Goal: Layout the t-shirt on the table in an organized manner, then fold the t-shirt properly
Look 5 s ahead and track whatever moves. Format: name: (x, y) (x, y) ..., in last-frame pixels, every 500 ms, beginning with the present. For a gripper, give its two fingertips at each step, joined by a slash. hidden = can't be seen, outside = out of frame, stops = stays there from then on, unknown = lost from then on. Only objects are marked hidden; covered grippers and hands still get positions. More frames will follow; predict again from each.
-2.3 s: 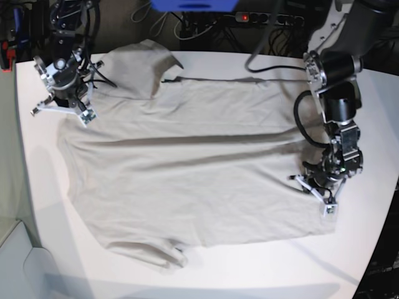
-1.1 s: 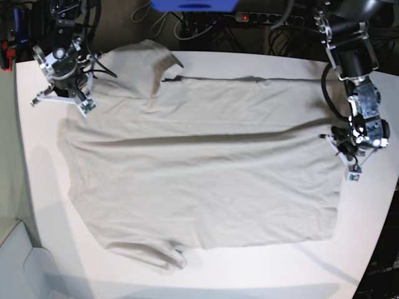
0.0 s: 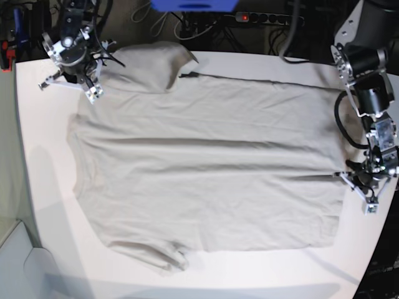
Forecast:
beige t-shirt: (198, 158) (199, 158) (203, 152) (204, 152) (205, 152) (206, 152) stops
robot's left gripper: (351, 185)/(351, 185) (335, 135)/(335, 135) (352, 129)/(352, 129) (355, 112)/(355, 112) (364, 82)/(363, 82) (385, 78)/(366, 79) (379, 86)/(354, 85) (369, 82)/(345, 82) (366, 81)/(342, 82) (356, 81)/(350, 82) (355, 83)/(353, 83)
robot's right gripper: (87, 81)/(87, 82) (105, 95)/(105, 95) (86, 84)/(85, 85) (83, 92)/(83, 93) (87, 83)/(81, 87) (81, 86)/(73, 90) (79, 82)/(71, 85) (79, 82)/(71, 85) (79, 78)/(71, 81) (80, 75)/(72, 78) (99, 62)/(84, 68)

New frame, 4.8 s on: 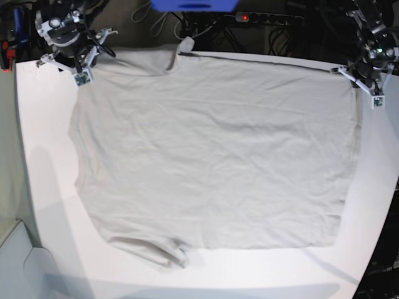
beige t-shirt: (208, 150) (208, 150) (208, 150) (208, 150) (207, 155) (206, 167) (207, 176) (208, 179) (209, 182) stops
robot's left gripper: (355, 83)/(353, 83) (355, 84)/(353, 84) (355, 85)/(353, 85) (355, 84)/(353, 84) (362, 100)/(360, 100) (364, 115)/(363, 115) (362, 133)/(361, 134) (364, 159)/(362, 159) (367, 159)/(365, 160) (363, 154)/(361, 155) (378, 165)/(364, 169)
robot's right gripper: (93, 65)/(82, 69) (102, 60)/(87, 65) (109, 58)/(94, 64) (108, 68)/(107, 69) (92, 83)/(91, 83) (73, 121)/(72, 121) (75, 143)/(74, 143) (76, 149)/(75, 150) (88, 151)/(87, 152) (87, 156)/(86, 156) (97, 143)/(84, 150)

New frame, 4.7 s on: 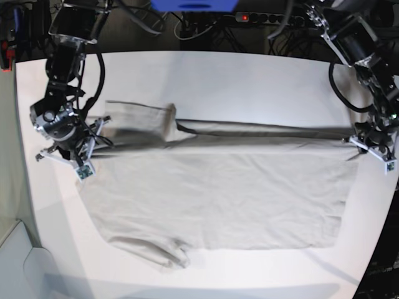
robot's left gripper: (366, 150)/(360, 151) (381, 162)/(366, 165) (371, 135)/(361, 137) (360, 145)/(360, 145) (367, 163)/(367, 163) (365, 142)/(365, 142) (349, 145)/(349, 145) (330, 143)/(330, 143) (312, 141)/(312, 141) (328, 140)/(328, 140) (332, 146)/(332, 146)
robot's right gripper: (87, 156)/(86, 156) (93, 142)/(80, 148) (96, 135)/(83, 142) (95, 132)/(82, 139) (95, 132)/(82, 139) (95, 129)/(82, 136) (95, 130)/(82, 136) (95, 131)/(82, 137) (95, 131)/(82, 138) (93, 131)/(80, 138) (108, 127)/(99, 132)

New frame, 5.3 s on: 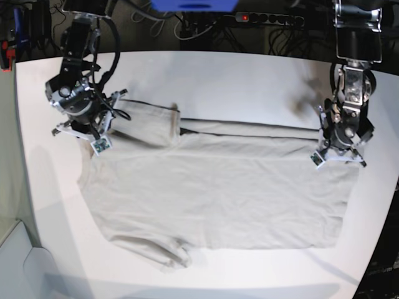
beige t-shirt: (211, 182) (211, 182) (211, 182) (211, 182) (208, 181) (207, 180) (205, 179) stops
robot's left gripper: (332, 142)/(332, 142) (332, 138)/(332, 138) (330, 133)/(330, 133) (330, 133)/(330, 133) (334, 140)/(333, 140) (356, 128)/(356, 128) (362, 128)/(358, 125) (370, 134)/(370, 134) (381, 131)/(364, 126) (366, 137)/(347, 134) (354, 140)/(345, 138)
robot's right gripper: (108, 127)/(99, 131) (83, 122)/(69, 128) (86, 119)/(73, 125) (89, 121)/(76, 126) (82, 123)/(81, 123) (77, 121)/(76, 121) (76, 120)/(75, 120) (76, 116)/(75, 116) (76, 116)/(75, 116) (76, 116)/(75, 116) (75, 119)/(75, 119)

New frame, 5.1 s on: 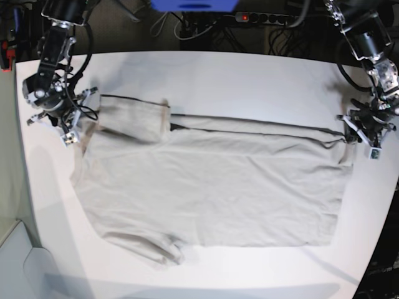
beige t-shirt: (203, 179) (200, 180) (198, 180) (198, 179) (197, 179) (198, 182) (199, 185) (201, 189) (203, 203) (202, 200) (201, 193)
robot's left gripper: (354, 139)/(347, 138) (386, 148)/(386, 148) (368, 129)/(367, 129) (370, 124)/(351, 121) (359, 132)/(340, 128) (350, 133)/(338, 130) (345, 131)/(344, 131) (378, 153)/(377, 153) (375, 161)/(374, 161) (377, 160)/(376, 160) (375, 173)/(374, 173)
robot's right gripper: (75, 120)/(75, 120) (61, 142)/(60, 143) (63, 143)/(62, 143) (63, 142)/(62, 143) (63, 142)/(62, 143) (63, 142)/(62, 143) (63, 143)/(62, 143) (58, 159)/(57, 159) (50, 182)/(49, 182) (50, 166)/(49, 167) (57, 180)/(56, 181)

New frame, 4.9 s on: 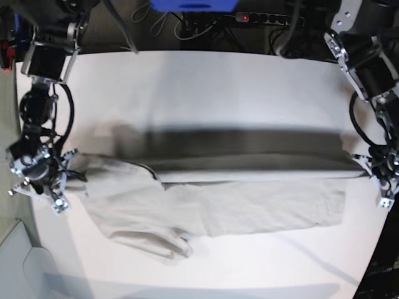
beige t-shirt: (202, 196) (197, 181) (195, 176) (195, 176) (195, 176) (195, 176) (194, 176) (197, 176) (203, 176) (208, 177) (211, 188)
robot's left gripper: (375, 170)/(374, 170) (375, 155)/(374, 155) (372, 141)/(372, 141) (364, 129)/(347, 124) (353, 129)/(333, 124) (352, 125)/(334, 122) (322, 134)/(321, 134) (364, 144)/(363, 144) (383, 164)/(382, 164) (370, 158)/(369, 158) (385, 159)/(384, 159)
robot's right gripper: (52, 184)/(51, 184) (48, 153)/(47, 154) (47, 149)/(46, 150) (48, 149)/(47, 150) (51, 148)/(50, 149) (51, 148)/(50, 148) (51, 146)/(50, 146) (52, 145)/(51, 146) (55, 166)/(54, 167) (81, 154)/(80, 154) (54, 168)/(53, 169)

